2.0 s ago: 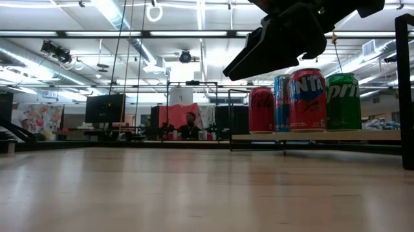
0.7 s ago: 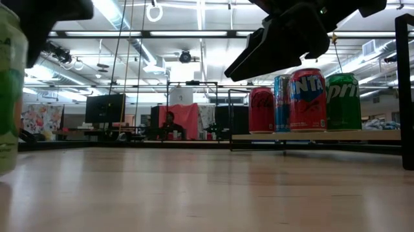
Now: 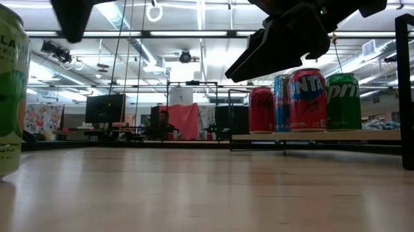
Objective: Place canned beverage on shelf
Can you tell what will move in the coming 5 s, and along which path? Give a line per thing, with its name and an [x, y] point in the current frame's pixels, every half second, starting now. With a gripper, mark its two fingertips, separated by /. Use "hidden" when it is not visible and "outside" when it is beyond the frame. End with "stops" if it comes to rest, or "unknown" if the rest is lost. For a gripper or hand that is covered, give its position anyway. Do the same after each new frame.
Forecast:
light green calamansi sparkling water can: [12, 92] [12, 92] [13, 92] [17, 93] [25, 96] [38, 96] [44, 98] [47, 99] stops
robot's left gripper: [71, 41]/outside outside outside outside outside [77, 60]/outside [96, 60]/outside [113, 54]/outside [112, 3]/outside outside outside

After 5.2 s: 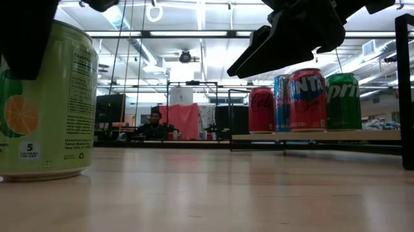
light green calamansi sparkling water can: [47, 99] [103, 106] [160, 112] [199, 117] [210, 117] [228, 114] [237, 113] stops
robot's left gripper: [3, 82]/[22, 76] [78, 106]/[91, 102] [146, 113]/[156, 112] [192, 118]/[200, 116] [196, 111]/[197, 115] [216, 97]/[220, 94] [205, 69]/[201, 67] [177, 71]/[159, 78] [153, 66]/[140, 71] [153, 22]/[158, 13] [149, 19]/outside
robot's right gripper: [236, 75]/[228, 74] [236, 76]/[228, 75] [255, 70]/[245, 69] [279, 76]/[268, 78] [272, 57]/[262, 67] [273, 51]/[261, 65] [272, 25]/[259, 50] [273, 0]/[254, 33] outside/[220, 5] [201, 19]/[201, 41] [211, 73]/[217, 79]

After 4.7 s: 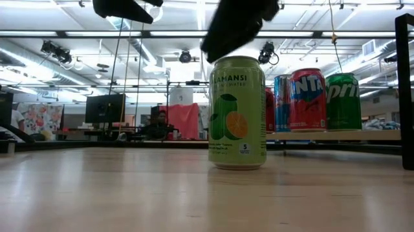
light green calamansi sparkling water can: [237, 113] [241, 115] [253, 110] [287, 86] [319, 65] [349, 82] [359, 89] stops
robot's left gripper: [153, 20]/[162, 3] [150, 18]/outside [154, 27]/[162, 14] [178, 30]/[186, 22] [179, 31]/[187, 24] [179, 32]/[187, 24] [179, 31]/[187, 24] [185, 15]/[190, 4] outside [156, 14]/outside [136, 37]/[129, 25]
robot's right gripper: [203, 49]/[209, 61] [220, 88]/[225, 94] [236, 97]/[238, 103] [273, 60]/[269, 74] [307, 44]/[301, 57] [337, 66]/[332, 75] [348, 77]/[343, 84] [346, 45]/[341, 63] [328, 6]/[327, 29] [330, 11]/[330, 31] [332, 32]/[337, 50]

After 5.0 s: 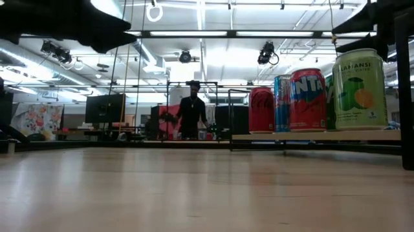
robot's left gripper: [137, 37]/[131, 25] [119, 42]/[109, 23] [117, 54]/[103, 35] [114, 42]/[92, 23] [113, 43]/[89, 24] [115, 48]/[96, 30] stops
robot's right gripper: [332, 31]/[337, 48] [331, 32]/[334, 51] [325, 41]/[329, 60] [324, 39]/[325, 60] [318, 33]/[320, 52] [316, 38]/[317, 59] stops

